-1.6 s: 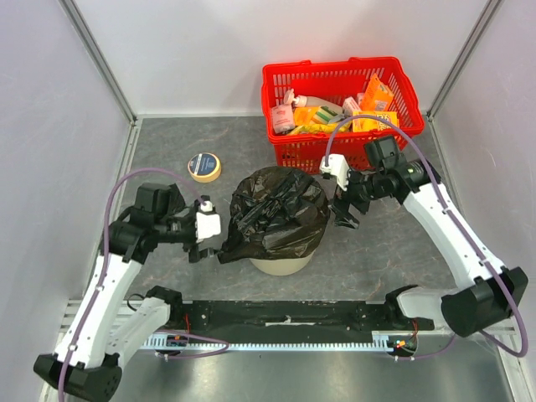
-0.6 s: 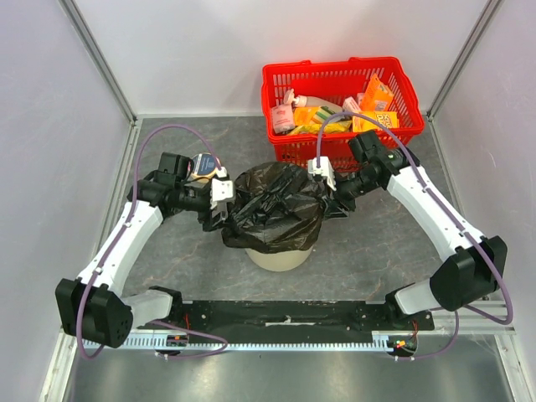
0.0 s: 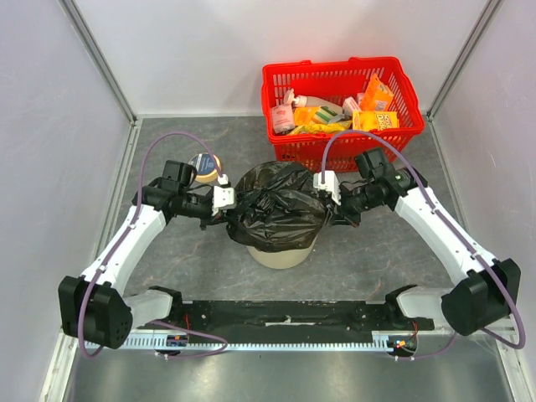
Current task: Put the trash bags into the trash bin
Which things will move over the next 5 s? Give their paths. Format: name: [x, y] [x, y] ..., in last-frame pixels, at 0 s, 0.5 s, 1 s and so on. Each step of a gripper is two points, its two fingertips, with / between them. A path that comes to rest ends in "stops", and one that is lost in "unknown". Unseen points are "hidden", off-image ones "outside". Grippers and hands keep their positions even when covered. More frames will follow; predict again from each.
black trash bag: [277, 207] [278, 206] [278, 206] [279, 209] [279, 212] [280, 215] [282, 217] stops
robot's left gripper: [236, 220]/[236, 220] [235, 221]/[235, 221] [234, 208]/[234, 210] [235, 205]/[236, 213] [236, 213]/[236, 213] [238, 221]/[238, 221] [236, 221]/[236, 221] stops
robot's right gripper: [326, 224]/[326, 224] [328, 224]/[328, 224] [328, 226]/[330, 197] [323, 225]/[323, 205] [326, 218]/[326, 218] [330, 223]/[330, 223] [331, 225]/[331, 225] stops

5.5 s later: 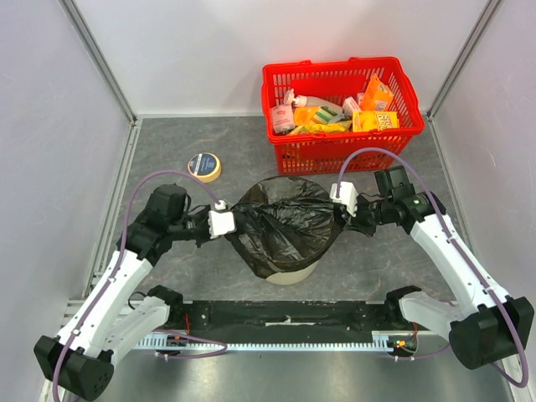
black trash bag: [286, 224] [285, 233] [288, 226] [289, 225] [289, 228] [290, 227] [288, 206] [286, 190] [287, 187] [291, 187] [294, 186]
beige round trash bin: [286, 232] [286, 239] [288, 233] [289, 234] [289, 235] [290, 233] [290, 214] [290, 197] stops
robot's left gripper: [230, 228]/[230, 228] [228, 241]/[228, 241] [235, 243]/[235, 248] [233, 237]/[235, 259] [234, 233]/[237, 261] [241, 225]/[245, 254] [245, 206]/[254, 232] [239, 174]/[253, 200] [230, 187]/[244, 216] [252, 205]/[265, 231] [263, 215]/[263, 215]
robot's right gripper: [344, 227]/[344, 227] [346, 228]/[346, 228] [342, 226]/[342, 226] [343, 221]/[343, 221] [346, 232]/[352, 215] [344, 243]/[350, 220] [327, 242]/[332, 220] [315, 249]/[318, 226] [334, 227]/[343, 198] [349, 210]/[358, 180] [351, 200]/[357, 172]

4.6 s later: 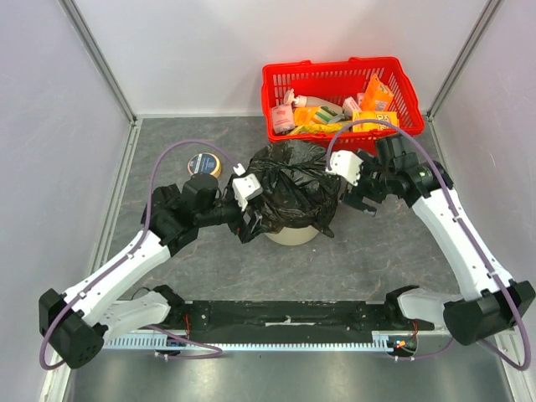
black trash bag: [292, 187] [294, 186] [294, 186] [293, 188] [293, 188] [291, 188] [291, 188] [291, 190] [293, 196] [294, 199] [296, 202]
robot's left gripper: [254, 203]/[268, 227] [262, 216]/[262, 216] [259, 220]/[259, 220] [251, 220]/[251, 220] [247, 219]/[247, 219] [248, 214]/[248, 214] [252, 210]/[252, 210] [252, 212]/[252, 212] [249, 219]/[249, 219] [247, 218]/[247, 218] [250, 222]/[250, 222]
robot's right gripper: [356, 205]/[364, 176] [348, 198]/[353, 172] [335, 195]/[336, 181] [334, 199]/[334, 199] [340, 210]/[340, 210] [342, 216]/[344, 193] [334, 204]/[334, 180] [332, 197]/[332, 197] [336, 208]/[336, 208] [339, 214]/[339, 214] [339, 220]/[339, 220]

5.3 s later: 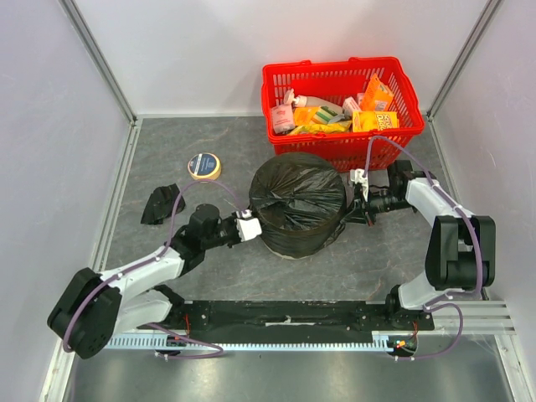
robot's left gripper: [253, 226]/[253, 226] [257, 230]/[257, 230] [261, 231]/[261, 231] [261, 231]/[261, 231] [252, 228]/[255, 246] [238, 218]/[246, 242] [246, 206]/[253, 231] [258, 216]/[259, 230] [259, 220]/[259, 220] [255, 217]/[255, 217] [255, 217]/[255, 217]
robot's right gripper: [341, 221]/[341, 221] [343, 218]/[343, 218] [348, 213]/[348, 213] [349, 212]/[349, 212] [352, 214]/[352, 214] [354, 231]/[358, 222] [350, 222]/[355, 201] [342, 214]/[342, 208] [342, 215]/[342, 215] [346, 220]/[346, 220] [345, 223]/[345, 223]

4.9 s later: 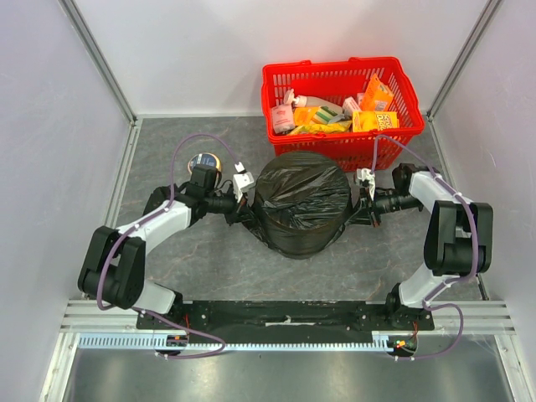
robot's left gripper: [255, 217]/[255, 217] [255, 219]/[255, 219] [254, 223]/[254, 223] [246, 223]/[252, 233] [235, 183]/[246, 205] [286, 179]/[293, 202] [285, 209]/[291, 230] [285, 212]/[291, 235] [291, 184]/[298, 212] [287, 160]/[297, 187] [282, 143]/[293, 165]
robot's right gripper: [345, 223]/[345, 223] [347, 225]/[347, 225] [350, 225]/[350, 225] [356, 231]/[357, 227] [362, 222]/[369, 204] [365, 218]/[376, 198] [362, 225]/[373, 205] stops

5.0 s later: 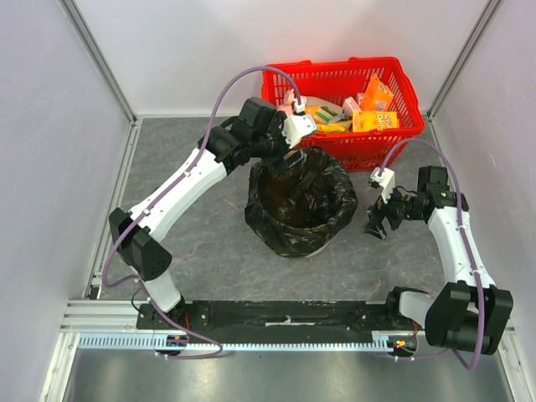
black trash bag: [300, 202] [300, 201] [300, 200] [300, 200] [296, 204] [289, 210] [294, 215] [295, 214] stops
beige round trash bin: [303, 204] [303, 204] [303, 204] [303, 203] [299, 206] [292, 213] [296, 219] stops
robot's left gripper: [281, 143]/[293, 166] [289, 153]/[290, 156] [284, 143]/[284, 143] [282, 146]/[283, 148] [277, 152]/[277, 152] [275, 149]/[280, 158] [269, 143]/[281, 162] [283, 136]/[294, 161] [311, 184]/[314, 207] [311, 218]/[312, 237] [309, 218]/[311, 239]

